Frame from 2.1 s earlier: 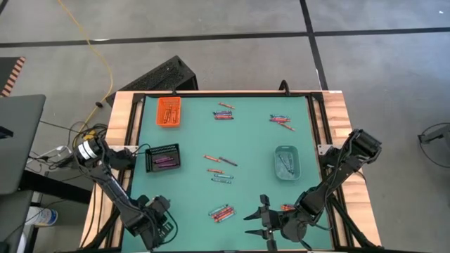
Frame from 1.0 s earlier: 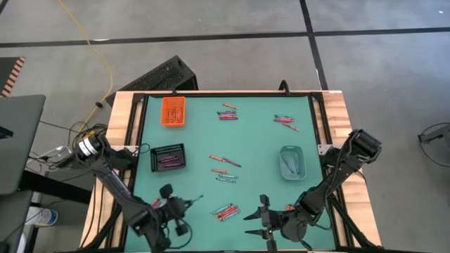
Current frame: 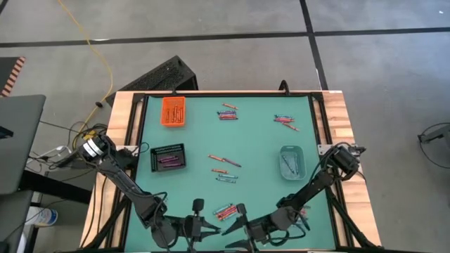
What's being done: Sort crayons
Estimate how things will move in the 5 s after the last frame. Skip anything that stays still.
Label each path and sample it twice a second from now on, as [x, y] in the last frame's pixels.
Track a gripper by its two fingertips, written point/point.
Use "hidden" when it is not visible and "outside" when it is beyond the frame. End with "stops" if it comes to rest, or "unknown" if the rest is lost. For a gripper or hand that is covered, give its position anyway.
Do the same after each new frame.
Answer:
teal crayon: [218, 229] [220, 231] [219, 237] [222, 229] [222, 226] [251, 200] hidden hidden hidden hidden [283, 167]
robot's left gripper: [221, 231]/[220, 232] [221, 232]/[221, 233] [219, 236]/[219, 237] [222, 230]/[222, 231] [224, 226]/[224, 227] [221, 207]/[221, 213] [215, 181]/[216, 187] [189, 136]/[192, 140] [182, 140]/[182, 146] [184, 145]/[184, 151] [190, 146]/[190, 152]
robot's right gripper: [226, 248]/[222, 235] [222, 240]/[220, 228] [221, 232]/[221, 220] [223, 238]/[221, 226] [220, 229]/[220, 225] [243, 207]/[243, 207] [290, 163]/[290, 163] [292, 164]/[292, 164] [290, 164]/[293, 162] [282, 169]/[285, 165] [287, 212]/[288, 206]

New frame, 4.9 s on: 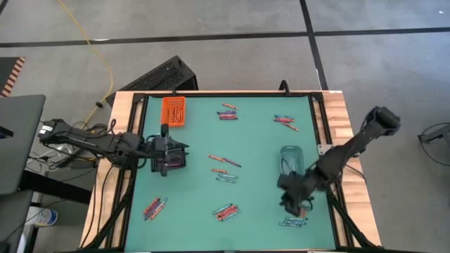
robot's right gripper: [282, 206]/[283, 201] [285, 218]/[286, 212] [286, 230]/[285, 224] [280, 228]/[279, 222] [282, 226]/[281, 220] [281, 226]/[280, 220] [284, 226]/[283, 220] [281, 228]/[280, 221] [281, 226]/[281, 220] [282, 220]/[282, 220] [275, 219]/[275, 218]

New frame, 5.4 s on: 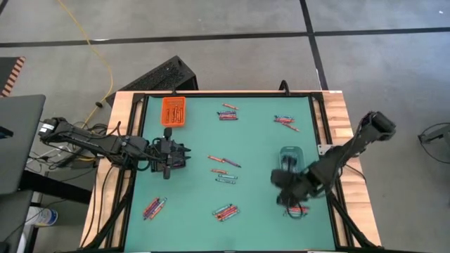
robot's left gripper: [191, 151]/[191, 156] [190, 152]/[190, 157] [190, 152]/[190, 157] [200, 160]/[200, 165] [215, 163]/[216, 168] [218, 167]/[217, 172] [215, 167]/[215, 172] [213, 169]/[213, 173] [213, 167]/[213, 172] [212, 169]/[212, 170] [214, 168]/[214, 168]
robot's right gripper: [273, 180]/[273, 180] [285, 151]/[286, 151] [287, 155]/[291, 152] [273, 158]/[277, 154] [263, 165]/[266, 160] stops

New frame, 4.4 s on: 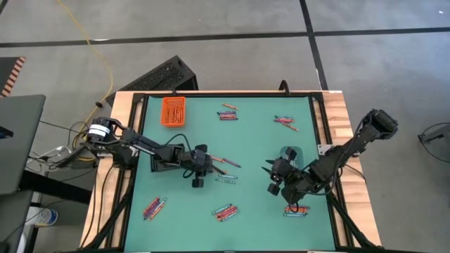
orange crayon: [219, 171] [220, 170] [216, 154] [186, 118] [174, 111] hidden [172, 115] stops
robot's left gripper: [212, 168]/[212, 171] [213, 168]/[213, 169] [213, 156]/[213, 157] [183, 120]/[183, 120] [167, 115]/[169, 115] [178, 115]/[183, 118] [206, 156]/[206, 163] [214, 165]/[214, 172] stops
robot's right gripper: [263, 167]/[266, 161] [263, 167]/[266, 161] [263, 167]/[266, 161] [262, 166]/[265, 161] [258, 163]/[261, 158] [249, 171]/[252, 165] [227, 187]/[227, 181] [227, 184]/[227, 178] [230, 182]/[230, 177] [231, 181]/[231, 180] [240, 178]/[240, 178]

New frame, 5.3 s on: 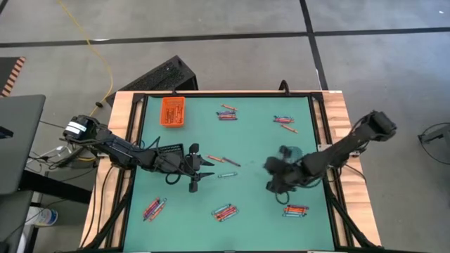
orange crayon: [217, 159] [217, 159] [217, 159] [217, 159] [217, 159] [217, 159] [217, 159] [216, 158] [216, 152] [201, 129] [177, 106]
purple crayon: [232, 162] [232, 162] [232, 162] [232, 162] [232, 162] [232, 162] [232, 162] [233, 161] [235, 157] [237, 153] [238, 152]
robot's left gripper: [215, 166]/[215, 173] [215, 166]/[215, 173] [214, 166]/[214, 173] [214, 163]/[215, 170] [213, 150]/[213, 157] [218, 153]/[218, 159] [214, 156]/[213, 162] [210, 157]/[210, 159] [212, 157]/[212, 158] [203, 127]/[203, 128] [173, 111]/[174, 111]
robot's right gripper: [265, 166]/[265, 166] [292, 163]/[293, 163] [291, 163]/[293, 161] [291, 163]/[293, 161] [279, 164]/[281, 161] [266, 173]/[267, 169] stops

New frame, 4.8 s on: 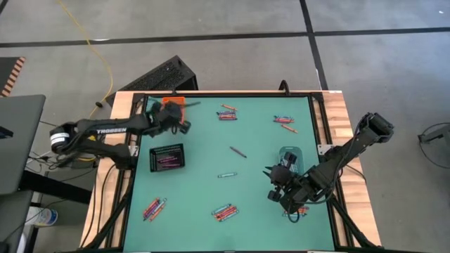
orange crayon: [178, 105] [176, 108] [175, 111] stops
robot's left gripper: [179, 113]/[180, 113] [173, 112]/[175, 113] [175, 110]/[179, 113] [207, 153]/[208, 159] [202, 173]/[202, 180] stops
robot's right gripper: [264, 170]/[265, 167] [263, 168]/[264, 165] [263, 166]/[264, 163] [262, 155]/[264, 152] [263, 133]/[265, 130] [283, 113]/[284, 111] [289, 114]/[289, 111] [284, 118]/[284, 116] [281, 118]/[282, 117] [276, 111]/[276, 111] [278, 134]/[278, 134]

